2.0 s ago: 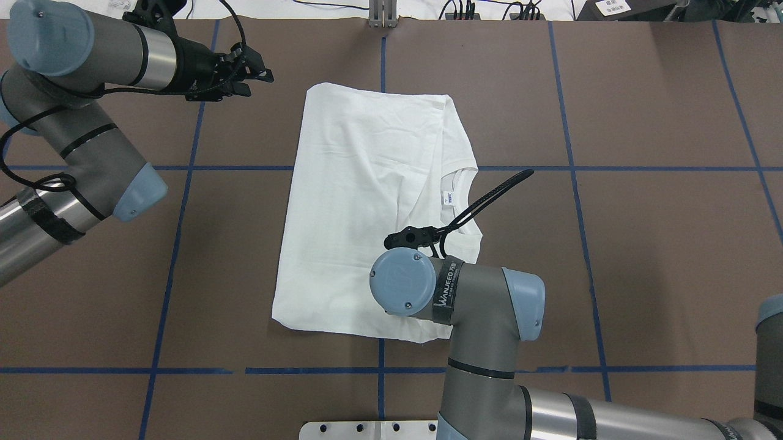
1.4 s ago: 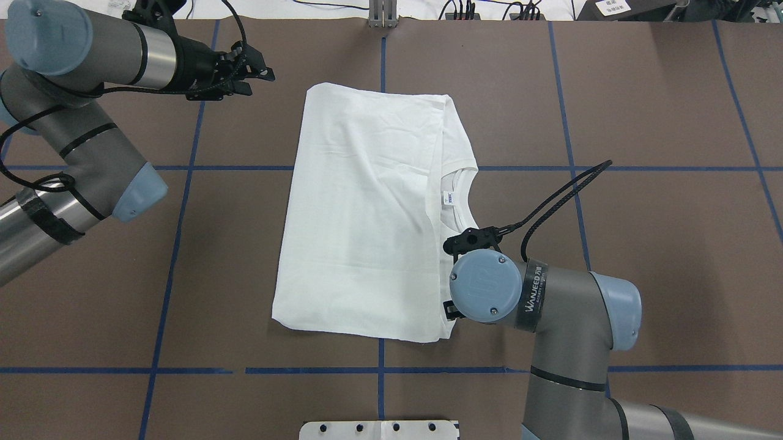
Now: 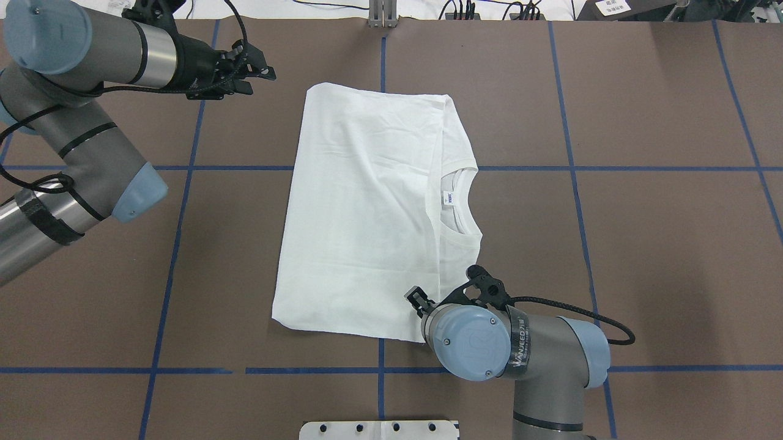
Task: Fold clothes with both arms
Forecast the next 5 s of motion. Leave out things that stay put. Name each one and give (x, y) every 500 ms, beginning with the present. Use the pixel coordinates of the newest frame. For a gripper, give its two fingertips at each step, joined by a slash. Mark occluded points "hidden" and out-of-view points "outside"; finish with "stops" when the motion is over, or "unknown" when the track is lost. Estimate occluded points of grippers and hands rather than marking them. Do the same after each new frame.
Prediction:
white T-shirt: (373, 214) (373, 214) (374, 215) (376, 216) (377, 217) (378, 218) (378, 218) (379, 219) (381, 236) (372, 270) (371, 246)
robot's left gripper: (253, 88)/(275, 75) (251, 90)/(272, 77) (252, 100)/(274, 87) (295, 192)/(317, 178) (277, 289)/(300, 275) (276, 317)/(296, 305) (288, 327)/(294, 323) (295, 327)/(297, 327) (301, 345)/(302, 344) (297, 356)/(299, 355) (298, 281)/(299, 280)
robot's right gripper: (420, 304)/(450, 337) (429, 316)/(438, 327) (432, 316)/(434, 319) (442, 316)/(445, 319) (444, 316)/(446, 319) (443, 316)/(446, 318) (443, 315)/(445, 318) (442, 315)/(445, 318) (450, 325)/(452, 328) (461, 324)/(464, 328) (444, 250)/(446, 253)

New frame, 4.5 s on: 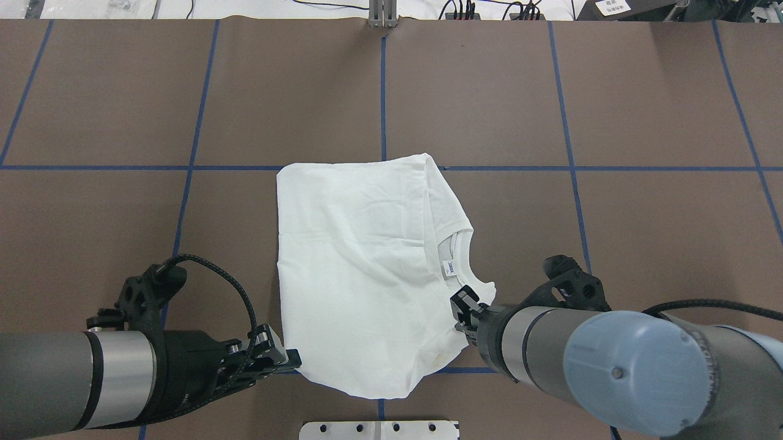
white T-shirt: (372, 271) (371, 247) (368, 241) stops
robot's left gripper: (298, 357)/(299, 356) (299, 286)/(300, 285) (281, 213)/(283, 212) (257, 138)/(272, 133) (217, 100)/(241, 94) (134, 61)/(159, 60) outside/(28, 7) outside outside outside outside
robot's right gripper: (460, 326)/(463, 330) (445, 254)/(447, 257) (420, 184)/(422, 187) (415, 113)/(439, 133) (472, 79)/(510, 101) (598, 49)/(642, 64) (740, 17)/outside outside outside outside outside

